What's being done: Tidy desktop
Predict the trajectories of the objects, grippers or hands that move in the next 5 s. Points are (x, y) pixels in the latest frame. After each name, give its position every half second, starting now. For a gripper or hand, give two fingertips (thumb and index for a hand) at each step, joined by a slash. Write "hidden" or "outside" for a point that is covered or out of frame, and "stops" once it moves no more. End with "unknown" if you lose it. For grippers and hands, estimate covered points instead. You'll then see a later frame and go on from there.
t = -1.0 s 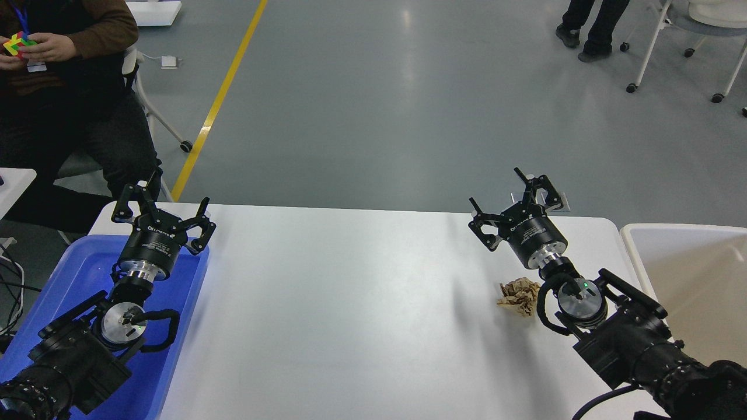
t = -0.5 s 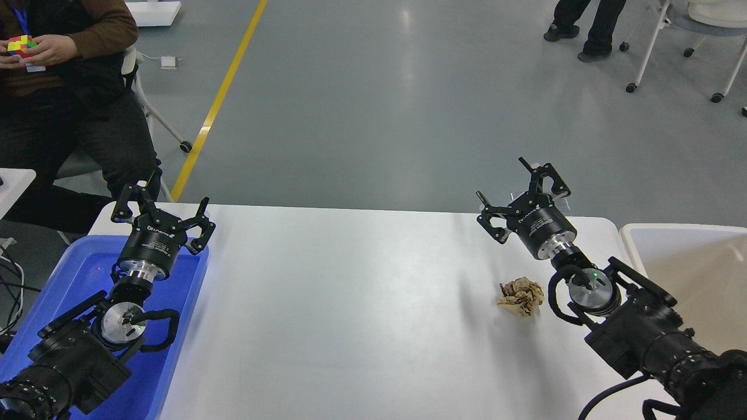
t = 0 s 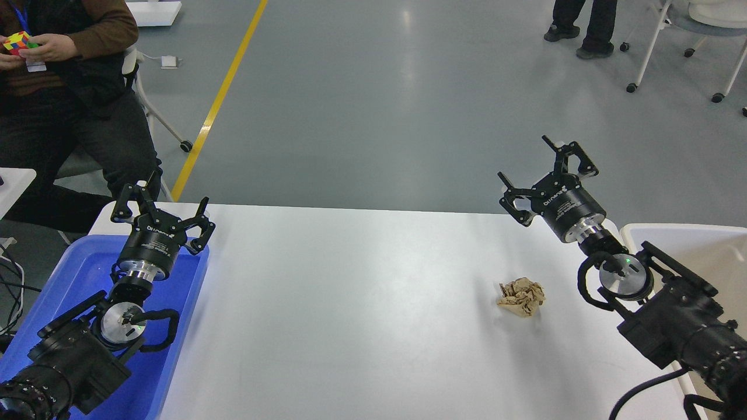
crumpled brown paper ball: (521, 296) (521, 296) (521, 296) (521, 296) (521, 296) (521, 296) (522, 296) (524, 295) (526, 294) (528, 291) (540, 260)
robot's right gripper: (552, 125)/(511, 160) (541, 105)/(517, 154) (468, 190)/(487, 215) (472, 229)/(505, 225) (486, 254)/(520, 244) (493, 274)/(527, 264) (494, 286)/(528, 276) (495, 291)/(527, 280) (512, 286)/(512, 286) (514, 283)/(514, 283) (526, 255)/(526, 255)

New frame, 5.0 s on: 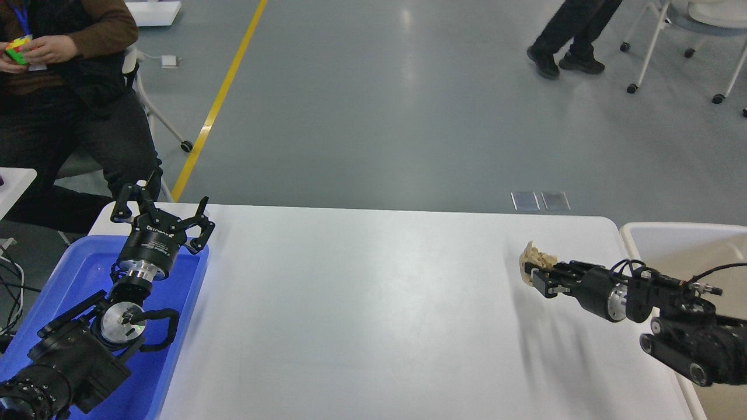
crumpled brown paper ball: (538, 262) (582, 191) (662, 143) (746, 187) (746, 289) (746, 300) hidden hidden hidden hidden hidden
hand on the right: (32, 41)/(17, 50) (33, 42)/(24, 57) (33, 43)/(28, 55) (33, 43)/(29, 57) (27, 39)/(18, 53) (26, 42)/(20, 52) (31, 43)/(23, 52) (30, 42)/(21, 52) (34, 42)/(33, 59) (34, 44)/(27, 56) (34, 41)/(26, 50)
robot's right gripper: (525, 258)/(525, 258) (572, 177)/(572, 177) (653, 127)/(653, 127) outside outside outside outside outside (669, 185)/(625, 216) (606, 182)/(563, 210) (535, 178)/(493, 202)

